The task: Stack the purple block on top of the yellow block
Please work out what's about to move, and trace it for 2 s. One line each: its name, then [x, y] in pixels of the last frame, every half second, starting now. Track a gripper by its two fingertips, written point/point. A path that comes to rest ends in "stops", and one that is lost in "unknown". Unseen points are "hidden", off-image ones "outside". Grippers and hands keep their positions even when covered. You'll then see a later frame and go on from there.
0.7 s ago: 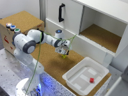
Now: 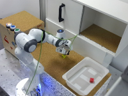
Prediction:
gripper: [67, 51]/[65, 50] [66, 52]/[64, 51] [66, 51]/[63, 51] [68, 52]/[62, 50] [70, 49]/[64, 47]

